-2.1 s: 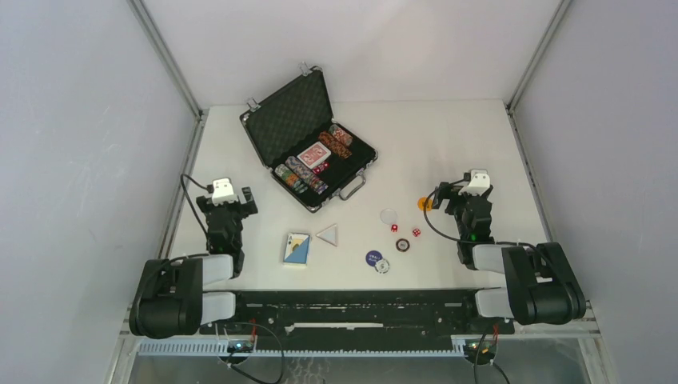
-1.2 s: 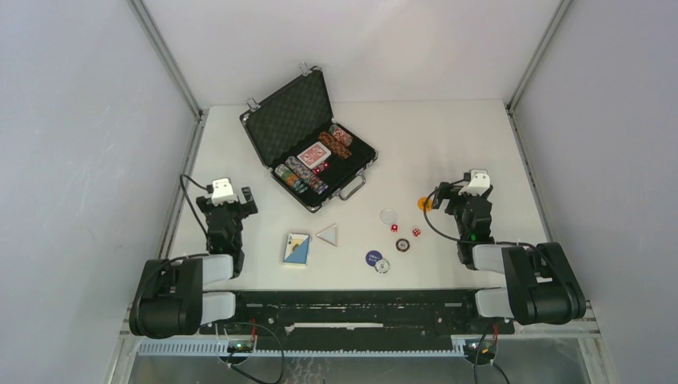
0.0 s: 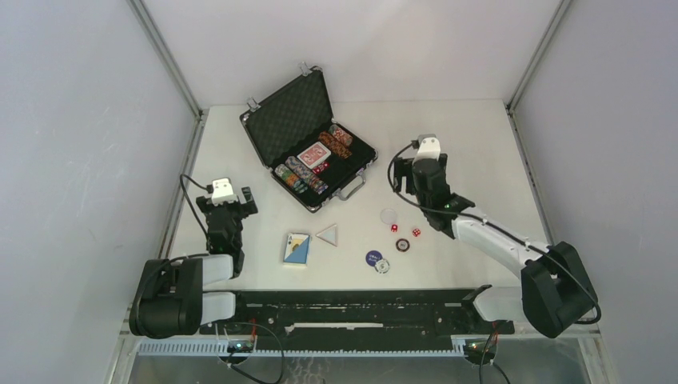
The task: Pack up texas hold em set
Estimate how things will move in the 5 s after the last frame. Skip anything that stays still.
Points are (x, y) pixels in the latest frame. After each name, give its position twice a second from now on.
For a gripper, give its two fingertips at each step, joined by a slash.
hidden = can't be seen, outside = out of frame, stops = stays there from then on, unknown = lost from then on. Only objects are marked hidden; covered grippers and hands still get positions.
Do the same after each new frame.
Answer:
robot's left gripper: (216, 196)/(245, 190) (216, 196)/(245, 190) (216, 196)/(245, 190) (216, 196)/(245, 190) (216, 196)/(245, 190) (216, 196)/(245, 190) (216, 196)/(245, 190) (213, 190)/(243, 183) (243, 182)/(273, 177) (264, 193)/(292, 191) (263, 191)/(291, 187)
robot's right gripper: (398, 173)/(426, 170) (373, 194)/(400, 191) (343, 202)/(366, 197) (341, 198)/(348, 195) (345, 129)/(356, 127) (366, 140)/(384, 137) (361, 144)/(376, 140) (363, 152)/(377, 148) (368, 155)/(377, 153) (371, 163)/(379, 161) (372, 184)/(382, 182)

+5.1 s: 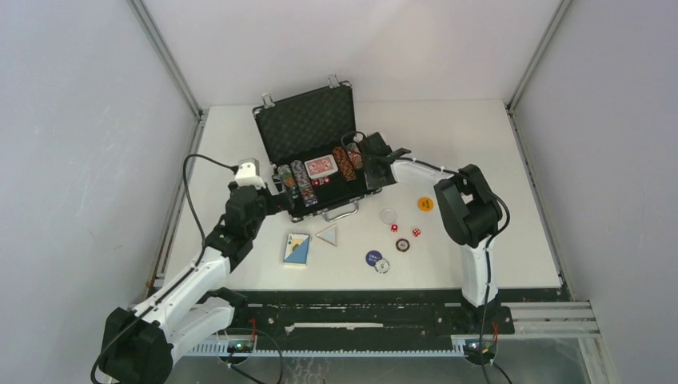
robot's left gripper: (262, 192)/(290, 187) (256, 192)/(283, 185) (257, 197)/(285, 190) (262, 193)/(289, 187) (277, 194)/(304, 191) (286, 196)/(311, 195) (287, 196)/(312, 196) (287, 196)/(312, 196) (288, 197)/(314, 197) (327, 199)/(344, 202) (344, 213)/(358, 217)
robot's right gripper: (371, 186)/(381, 184) (366, 198)/(378, 194) (363, 190)/(377, 185) (348, 223)/(372, 211) (376, 235)/(401, 231) (388, 241)/(412, 241) (387, 242)/(405, 242) (387, 246)/(400, 246) (389, 246)/(401, 245) (385, 247)/(396, 243) (375, 241)/(386, 236)

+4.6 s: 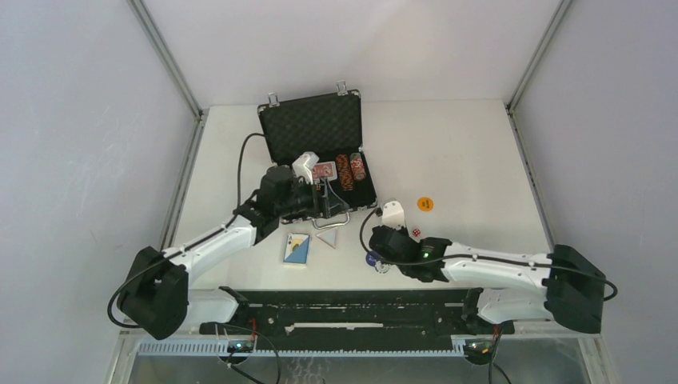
dark brown poker chip: hidden hidden hidden hidden hidden hidden hidden hidden hidden (370, 222) (357, 196)
robot's left gripper: (334, 203)/(349, 206) (347, 215)/(360, 218) (355, 224)/(365, 225) (360, 227)/(368, 228) (365, 229)/(370, 230) (366, 229)/(370, 230) (367, 230)/(370, 230) (368, 231)/(369, 231) (369, 231)/(369, 231) (368, 227)/(368, 227) (358, 190)/(358, 190)
robot's right gripper: (382, 246)/(393, 242) (375, 241)/(385, 235) (372, 243)/(382, 236) (365, 244)/(375, 237) (363, 242)/(373, 235) (363, 240)/(373, 233) (365, 237)/(375, 230) (366, 235)/(376, 228) (366, 236)/(377, 228) (367, 235)/(389, 220) (385, 232)/(409, 220)

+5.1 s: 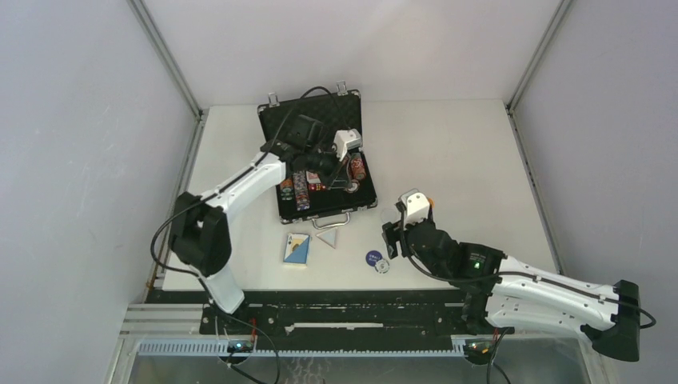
robot's left gripper: (352, 186)/(352, 186) (349, 186)/(349, 186) (348, 193)/(348, 193) (348, 191)/(348, 191) (349, 186)/(349, 186) (348, 186)/(348, 186) (349, 185)/(350, 187) (348, 171)/(349, 172) (340, 169)/(343, 171) (300, 183)/(319, 188) (283, 187)/(311, 187)
robot's right gripper: (384, 233)/(408, 221) (385, 235)/(409, 224) (387, 234)/(411, 224) (386, 235)/(410, 224) (387, 235)/(411, 224) (387, 235)/(411, 225) (387, 236)/(410, 225) (385, 237)/(409, 226) (374, 251)/(398, 238) (368, 260)/(393, 248) (376, 269)/(398, 259)

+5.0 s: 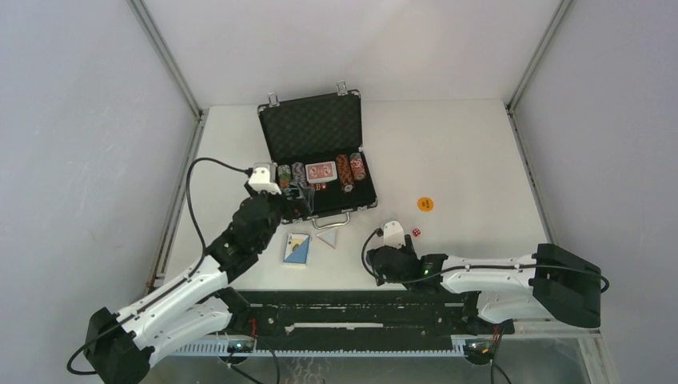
robot's left gripper: (283, 187)/(312, 187) (285, 189)/(314, 189) (288, 190)/(317, 192) (291, 194)/(319, 196) (325, 209)/(348, 212) (354, 220)/(372, 220) (362, 229)/(377, 227) (370, 236)/(380, 235) (376, 237)/(382, 236) (381, 240)/(381, 240) (381, 240)/(381, 240)
robot's right gripper: (376, 269)/(398, 259) (375, 266)/(393, 259) (378, 265)/(390, 260) (376, 263)/(388, 258) (376, 252)/(387, 247) (376, 250)/(388, 244) (374, 248)/(385, 241) (371, 245)/(382, 238) (370, 244)/(382, 237) (369, 243)/(380, 235) (367, 241)/(386, 228)

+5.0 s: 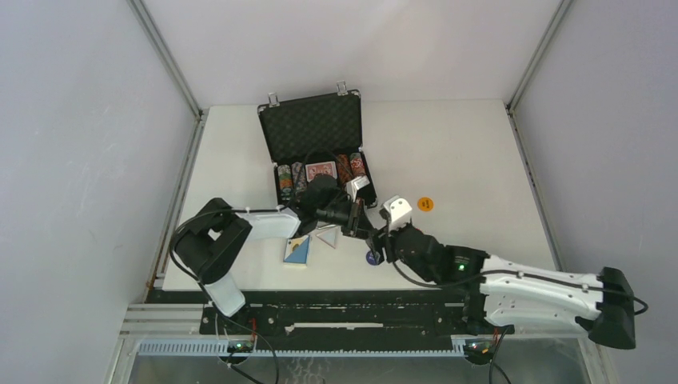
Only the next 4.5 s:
white poker chip: hidden hidden hidden (371, 233) (369, 233) (362, 227) (344, 211) (326, 197) (307, 204) (302, 208)
robot's left gripper: (381, 240)/(381, 240) (380, 232)/(380, 232) (377, 229)/(377, 229) (375, 229)/(375, 229) (375, 229)/(375, 229) (375, 225)/(373, 228) (348, 200)/(349, 203) (304, 186)/(308, 187) (286, 193)/(294, 192) (285, 196)/(293, 195)
robot's right gripper: (367, 239)/(386, 227) (381, 238)/(391, 229) (376, 242)/(382, 235) (374, 241)/(378, 235) (374, 236)/(382, 227) (373, 229)/(373, 229) (364, 212)/(364, 212) (327, 196)/(327, 196) (304, 202)/(304, 202) (308, 208)/(308, 208)

